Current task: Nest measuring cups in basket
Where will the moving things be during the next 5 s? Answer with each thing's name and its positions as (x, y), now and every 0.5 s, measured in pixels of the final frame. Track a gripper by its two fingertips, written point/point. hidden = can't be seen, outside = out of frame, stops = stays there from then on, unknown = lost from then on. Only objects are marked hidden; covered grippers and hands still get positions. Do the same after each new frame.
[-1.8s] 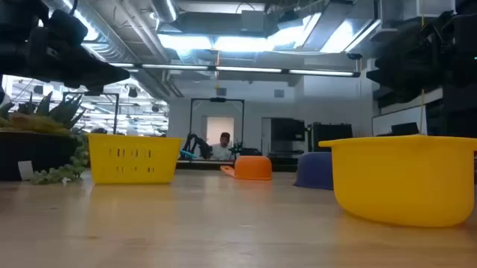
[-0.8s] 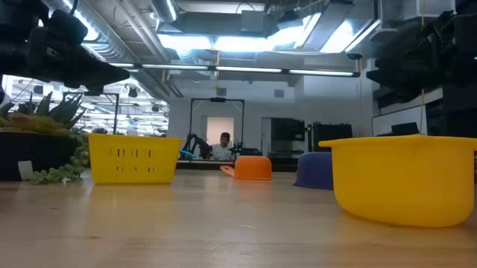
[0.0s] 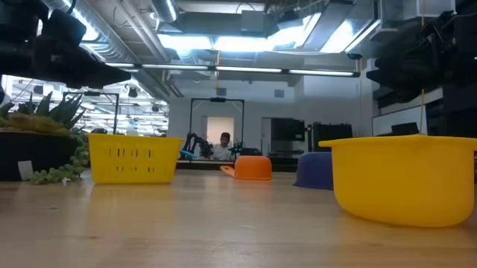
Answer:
teal measuring cup: (159, 162) (159, 162) (159, 162) (159, 162) (159, 162) (159, 162) (159, 162) (159, 162) (159, 162) (159, 162) (187, 136)
robot's left gripper: (129, 77)/(129, 77) (131, 61)/(131, 61) (130, 30)/(130, 26) (136, 44)/(140, 37) (159, 71)/(165, 68) (162, 113)/(169, 111) (152, 131)/(158, 129) (145, 133)/(151, 132) (141, 148)/(147, 148) (138, 159)/(143, 159) (161, 148)/(162, 148)

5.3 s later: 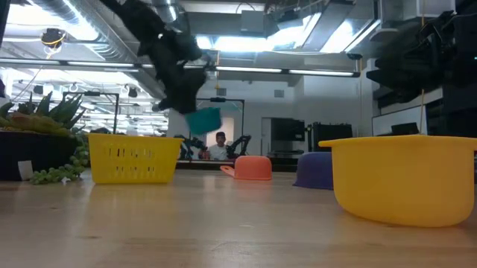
teal measuring cup: (203, 121) (231, 69) (232, 72) (232, 131) (237, 155) (238, 163) stops
robot's left gripper: (199, 120)/(200, 119) (234, 77)/(234, 75) (234, 81)/(233, 79) (235, 139)/(234, 138) (236, 146)/(235, 145) (238, 146)/(238, 145) (254, 96)/(254, 92) outside (161, 6)/outside (158, 29)/(152, 21) (158, 28)/(152, 21)
robot's right gripper: (375, 65)/(367, 75) (375, 65)/(367, 75) (375, 65)/(367, 75) (374, 67)/(366, 77) (375, 67)/(366, 77) (375, 67)/(366, 77) (378, 61)/(368, 73) (426, 8)/(396, 29) outside outside/(340, 5) outside/(321, 29)

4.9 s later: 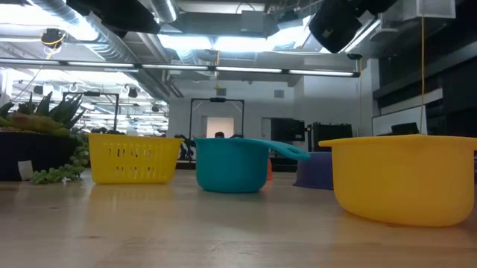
yellow measuring cup: (405, 179) (405, 179) (405, 179) (405, 179) (405, 179) (421, 172) (377, 103) (293, 72) (247, 86) (244, 115) (244, 133)
robot's right gripper: outside/(322, 25) (361, 31)/(325, 61) (367, 102)/(328, 122) (376, 154)/(337, 166) (367, 158)/(345, 165) (364, 165)/(361, 166) (363, 113)/(362, 114) (254, 74)/(255, 75) (250, 101)/(251, 102) (245, 117)/(246, 118) (244, 119)/(245, 120)

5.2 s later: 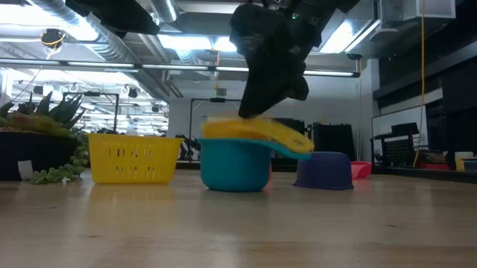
yellow measuring cup: (244, 140) (244, 146) (243, 151) (243, 157) stops
purple measuring cup: (323, 171) (323, 171) (323, 171) (323, 171) (323, 171) (323, 171) (323, 171) (323, 171) (323, 170) (328, 170) (337, 166)
robot's right gripper: (242, 117)/(246, 120) (242, 115)/(248, 119) (276, 76)/(279, 81) (294, 72)/(294, 76) (297, 123)/(295, 126) (300, 151)/(297, 155) (301, 166)/(298, 170) (304, 173)/(301, 179) (304, 173)/(301, 179) (302, 172)/(302, 172) (314, 160)/(313, 160)

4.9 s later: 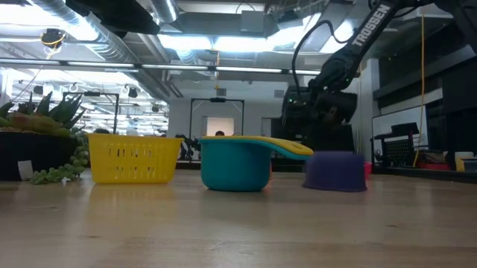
purple measuring cup: (335, 172) (331, 135) (299, 67) (237, 23) hidden hidden hidden hidden hidden hidden hidden
robot's left gripper: (158, 30)/(151, 22) (158, 30)/(151, 22) (161, 28)/(155, 21) (182, 7)/outside outside outside outside outside outside outside outside
robot's right gripper: (309, 169)/(309, 169) (310, 123)/(310, 123) (298, 40)/(298, 40) outside outside outside outside outside outside outside outside

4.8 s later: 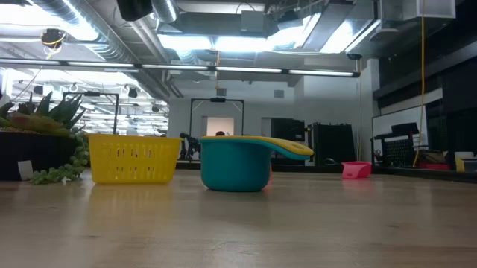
purple measuring cup: hidden hidden hidden hidden hidden hidden hidden hidden (216, 0) (242, 32) (254, 92)
robot's left gripper: outside outside outside outside outside outside outside outside outside (248, 20)/(248, 19) (244, 96)/(244, 96)
robot's right gripper: outside outside outside outside outside outside outside outside outside (313, 34)/(308, 36) (319, 81)/(315, 82)

